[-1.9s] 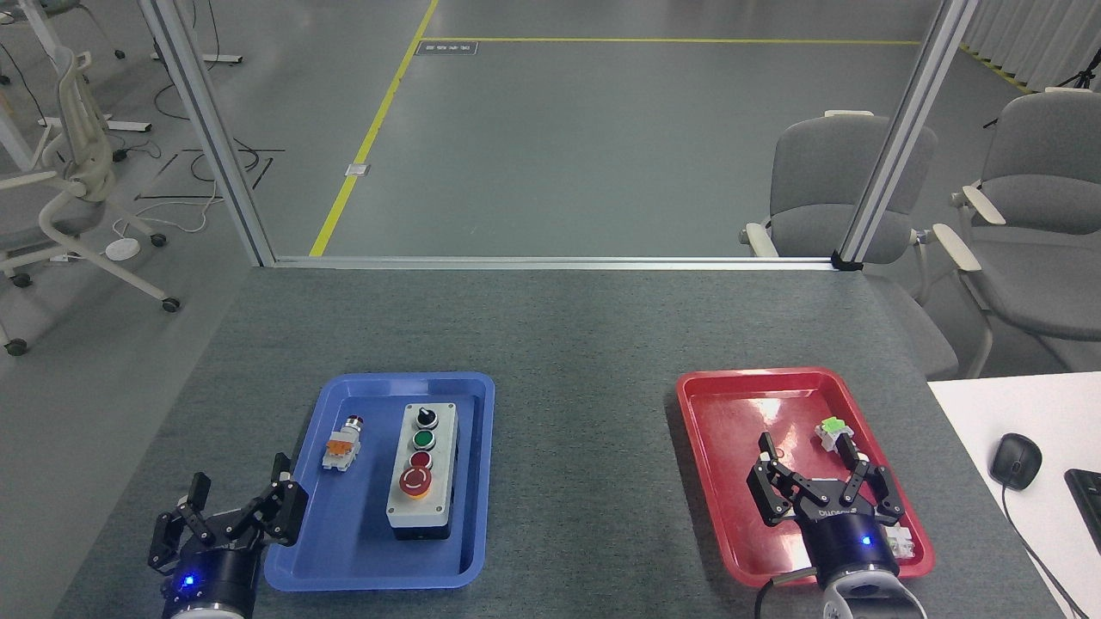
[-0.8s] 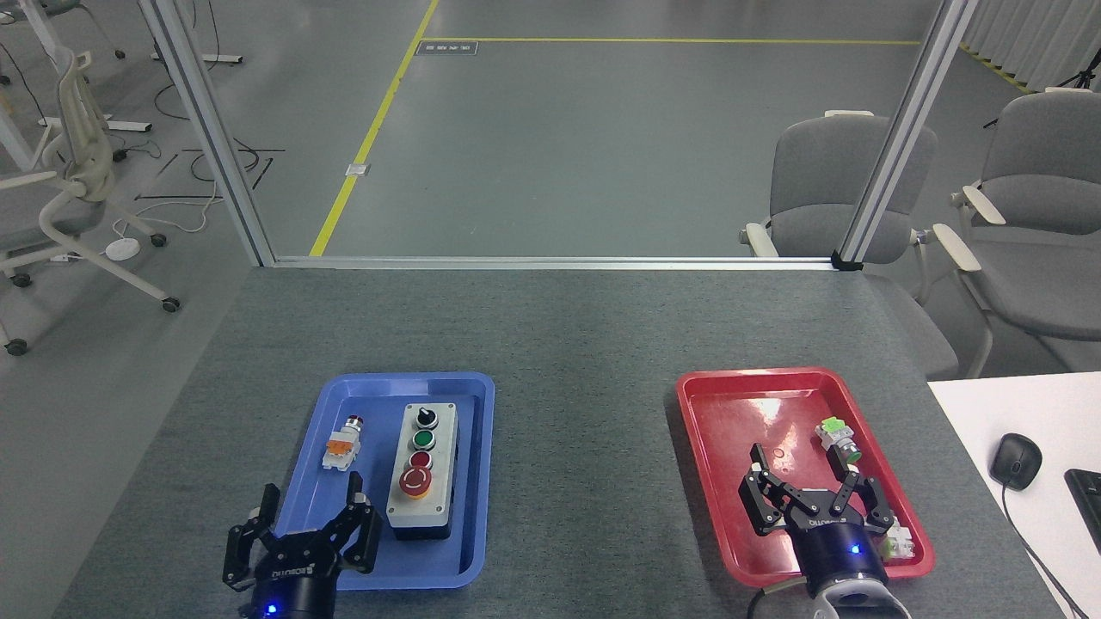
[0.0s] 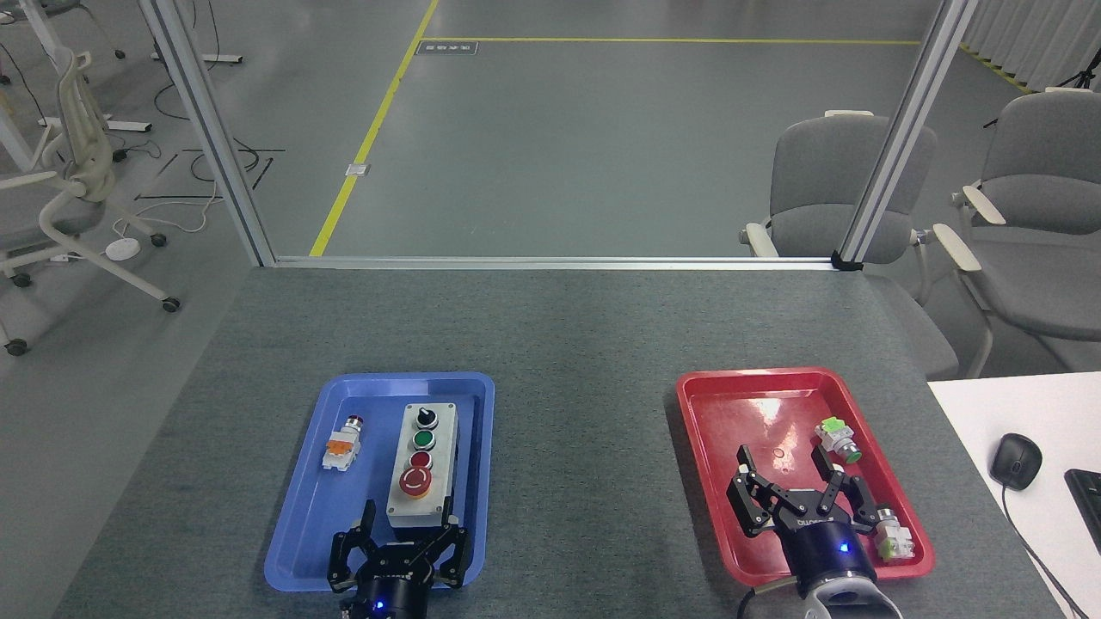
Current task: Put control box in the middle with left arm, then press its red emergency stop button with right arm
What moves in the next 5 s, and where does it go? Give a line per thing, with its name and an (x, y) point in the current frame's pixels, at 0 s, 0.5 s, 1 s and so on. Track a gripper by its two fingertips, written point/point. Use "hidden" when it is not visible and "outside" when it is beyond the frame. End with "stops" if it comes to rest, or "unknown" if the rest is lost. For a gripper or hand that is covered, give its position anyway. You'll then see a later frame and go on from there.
grey control box with buttons: (423, 469) (423, 469) (423, 469) (426, 461) (403, 431) (476, 406) (575, 437) (589, 460) (605, 470) (613, 478) (614, 481)
robot's left gripper: (369, 503)/(440, 498) (372, 493)/(440, 488) (382, 489)/(448, 484) (414, 471)/(425, 470) (393, 448)/(393, 448) (446, 408)/(446, 408) (571, 449)/(571, 449) (576, 470)/(576, 470) (590, 477)/(600, 481) (589, 484)/(620, 498) (576, 485)/(624, 507)
robot's right gripper: (811, 448)/(744, 450) (811, 453)/(743, 454) (802, 462)/(736, 462) (802, 461)/(736, 461) (811, 467)/(744, 465) (816, 471)/(748, 467) (810, 471)/(742, 467) (803, 470)/(736, 467) (810, 468)/(742, 464) (812, 471)/(745, 467) (802, 468)/(736, 465)

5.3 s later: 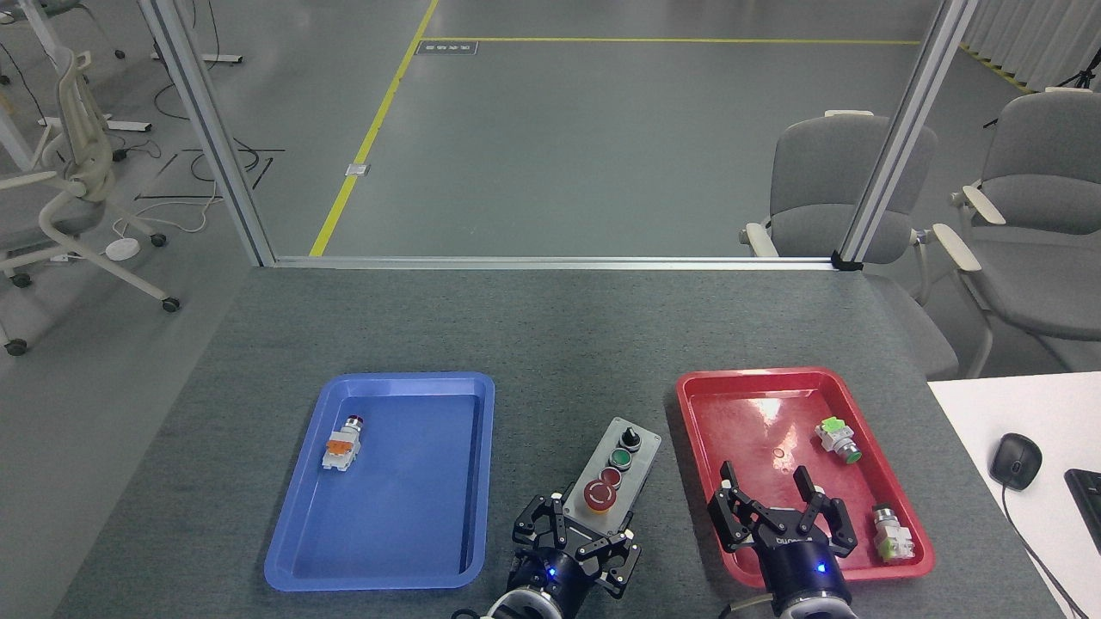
grey control box with buttons: (612, 481) (607, 483) (600, 487) (590, 487) stops
robot's left gripper: (571, 487)/(622, 511) (563, 489)/(623, 517) (528, 504)/(588, 535) (404, 478)/(466, 501) (232, 443)/(302, 440) (195, 409)/(269, 395) (209, 410)/(280, 393) (208, 411)/(279, 393) (203, 412)/(274, 395) (240, 451)/(308, 435) (245, 453)/(312, 436)
robot's right gripper: (791, 467)/(729, 464) (779, 467)/(718, 465) (764, 462)/(712, 462) (732, 458)/(711, 460) (657, 456)/(657, 456) (577, 452)/(577, 452) (558, 474)/(558, 474) (559, 484)/(559, 484) (626, 427)/(565, 440) (747, 424)/(685, 426) (832, 433)/(767, 429)

